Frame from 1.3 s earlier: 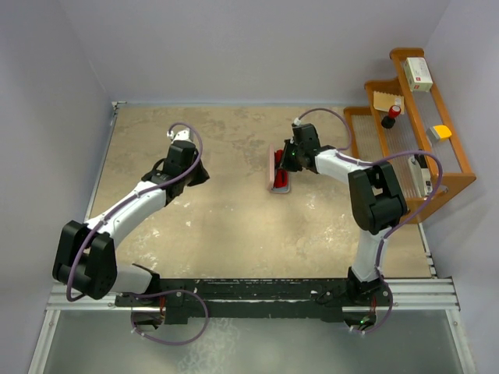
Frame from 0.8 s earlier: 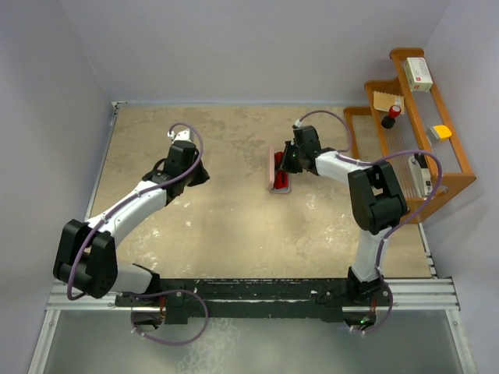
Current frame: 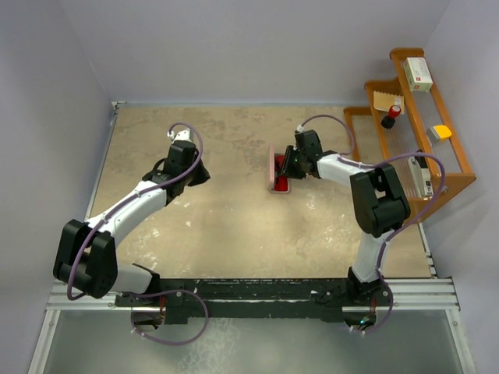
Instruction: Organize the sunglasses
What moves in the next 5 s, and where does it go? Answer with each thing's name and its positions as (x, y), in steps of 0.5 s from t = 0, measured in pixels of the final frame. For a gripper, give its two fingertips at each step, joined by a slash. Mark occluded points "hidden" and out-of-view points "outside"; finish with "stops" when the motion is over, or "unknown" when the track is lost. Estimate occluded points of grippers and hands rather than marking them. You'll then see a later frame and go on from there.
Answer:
robot's left gripper: (207, 174)/(208, 174) (210, 169)/(211, 169) (222, 159)/(225, 158) (242, 158)/(245, 157) (259, 162)/(262, 161) (266, 166)/(268, 166) (266, 172)/(268, 172) (264, 170)/(266, 170) (265, 158)/(268, 158) (267, 160)/(269, 159) (268, 163)/(270, 163)
robot's right gripper: (280, 173)/(285, 175) (286, 169)/(291, 170) (297, 176)/(297, 176) (292, 174)/(292, 174) stops

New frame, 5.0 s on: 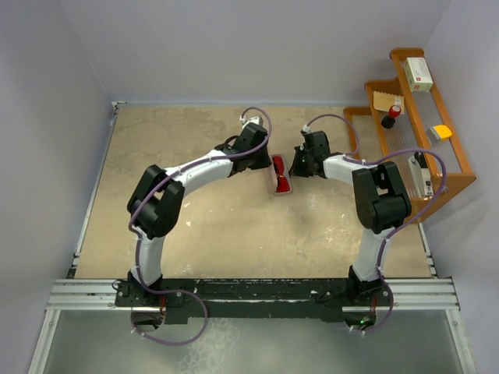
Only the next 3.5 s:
robot's left gripper: (268, 163)/(270, 163) (274, 163)/(276, 163) (279, 173)/(281, 173) (272, 164)/(276, 164) (249, 159)/(262, 159) (233, 153)/(261, 152) (223, 159)/(252, 157) (219, 159)/(248, 157)
robot's right gripper: (289, 173)/(289, 173) (289, 173)/(289, 173) (289, 174)/(289, 174) (292, 174)/(293, 174) (297, 162)/(305, 163) (299, 159)/(324, 161) (300, 166)/(325, 168) (290, 173)/(315, 173)

